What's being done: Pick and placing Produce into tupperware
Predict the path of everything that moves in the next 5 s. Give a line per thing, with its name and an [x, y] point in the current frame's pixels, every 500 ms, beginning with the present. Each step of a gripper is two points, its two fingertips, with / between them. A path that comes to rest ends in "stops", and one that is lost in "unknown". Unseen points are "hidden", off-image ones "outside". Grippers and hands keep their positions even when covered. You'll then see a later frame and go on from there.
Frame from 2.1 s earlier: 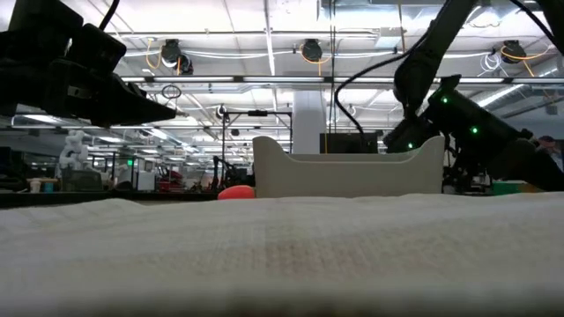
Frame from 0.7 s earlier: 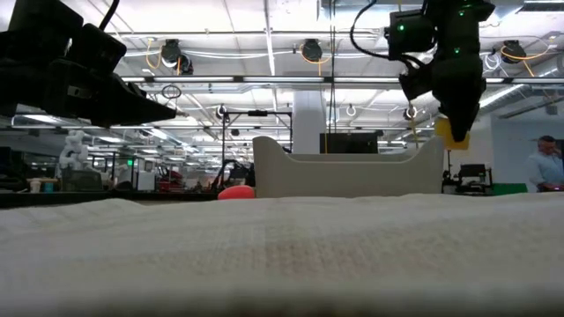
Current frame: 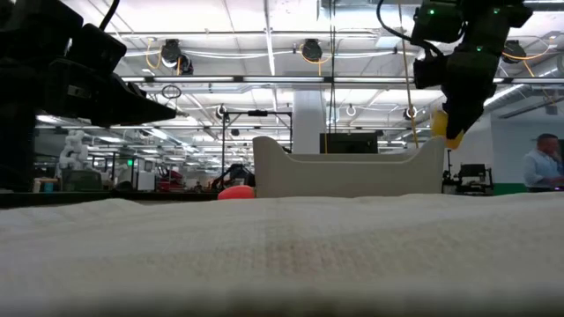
yellow toy produce: [447, 129] [423, 109] [406, 88] [391, 77] [378, 80] [366, 84] [361, 87] [362, 104] [365, 144] [358, 150] [358, 147]
robot's right gripper: [447, 137]/[448, 143] [425, 119]/[423, 126] [400, 87]/[396, 99] [390, 74]/[386, 88] [378, 79]/[374, 93] [364, 90]/[358, 105] [368, 90]/[361, 106] [365, 111]/[357, 123] [373, 156]/[362, 161] [367, 163]/[351, 161] [369, 165]/[352, 163]

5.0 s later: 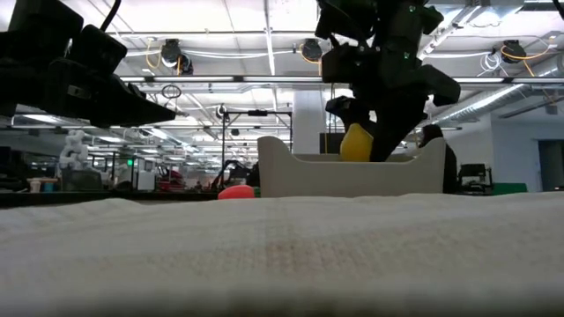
robot's right gripper: [369, 165]/[352, 163] [375, 188]/[359, 186] [379, 201]/[361, 197] [380, 199]/[358, 195] [371, 179]/[352, 173] [346, 98]/[345, 98] [356, 136]/[356, 136] [369, 153]/[369, 153] [383, 157]/[383, 157] [379, 152]/[379, 152] [364, 72]/[364, 72]

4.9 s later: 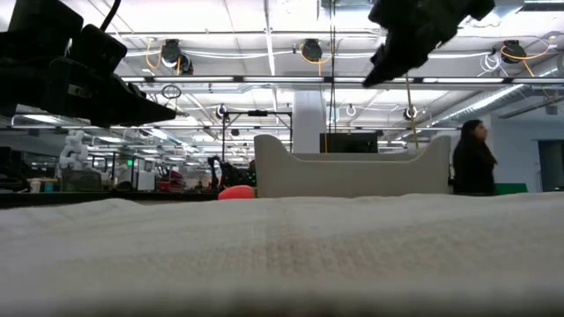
robot's left gripper: [175, 113]/[173, 113] [175, 113]/[173, 113] [175, 113]/[173, 113] [175, 113]/[173, 112] [199, 126]/[199, 125] [221, 94]/[222, 93] [216, 115]/[219, 110] [218, 132]/[226, 123] [237, 161]/[249, 157] [238, 178]/[251, 177] [239, 194]/[252, 194]
robot's right gripper: [365, 85]/[365, 85] [372, 72]/[372, 72] [391, 45]/[391, 45] [410, 60]/[410, 60] [415, 50]/[415, 50] [425, 42]/[425, 42] [434, 26]/[434, 26] [434, 31]/[434, 31] [433, 37]/[433, 37] stops

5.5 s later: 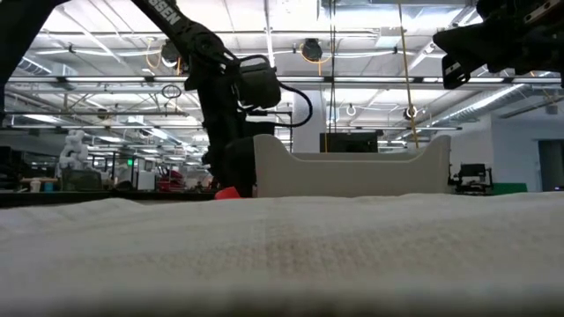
red toy carrot with green top: [236, 195] [234, 195] [238, 169] [241, 144] [244, 118] [250, 99] [267, 86] [289, 86] [312, 98] [326, 113] [327, 130]
robot's left gripper: [240, 203]/[252, 204] [243, 203]/[252, 205] [245, 203]/[249, 204] [246, 178]/[250, 178] [250, 126]/[253, 125] [259, 104]/[260, 100] [269, 98]/[270, 91] [299, 98]/[301, 89] [321, 89]/[323, 79] [338, 124]/[340, 118] [336, 146]/[341, 140]

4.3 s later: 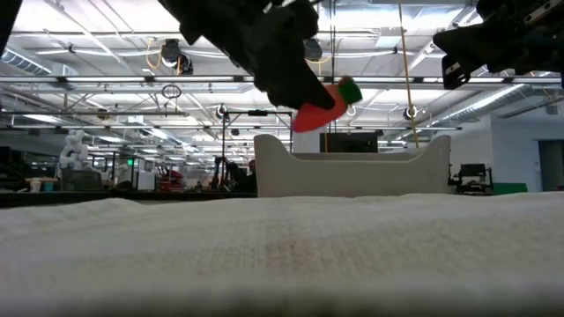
red toy carrot with green top: [325, 106] [326, 123] [327, 141] [328, 148] [327, 149] [327, 150] [325, 150] [322, 153] [324, 160] [327, 167] [323, 173]
robot's left gripper: [332, 110]/[333, 103] [339, 137]/[343, 131] [335, 152]/[342, 147] [328, 159]/[334, 156] [328, 159]/[333, 157] [329, 159]/[333, 157] [327, 160]/[332, 158] [324, 157]/[329, 156] [335, 155]/[342, 152] [333, 174]/[343, 175] [320, 180]/[330, 181]

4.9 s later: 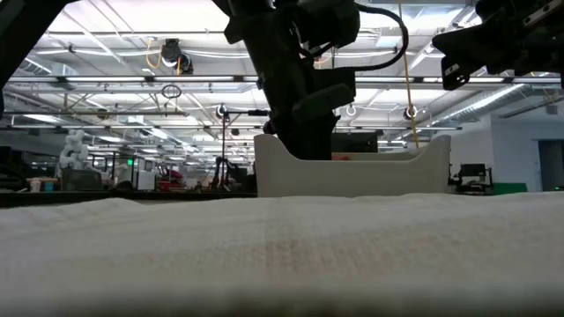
robot's left gripper: [322, 179]/[332, 180] [313, 183]/[323, 184] [312, 190]/[321, 191] [312, 189]/[323, 191] [313, 143]/[320, 140] [289, 6]/[289, 5] outside [173, 41]/[173, 41] [153, 67]/[153, 67] [144, 86]/[144, 86] [138, 76]/[138, 76]
robot's right gripper: [432, 44]/[432, 44] [432, 44]/[432, 44] [432, 45]/[432, 45] [432, 45]/[432, 45] [432, 45]/[432, 45] [439, 34]/[439, 34] [450, 25]/[450, 25] [444, 34]/[444, 34] [440, 53]/[440, 53] [437, 71]/[437, 71] [437, 67]/[437, 67]

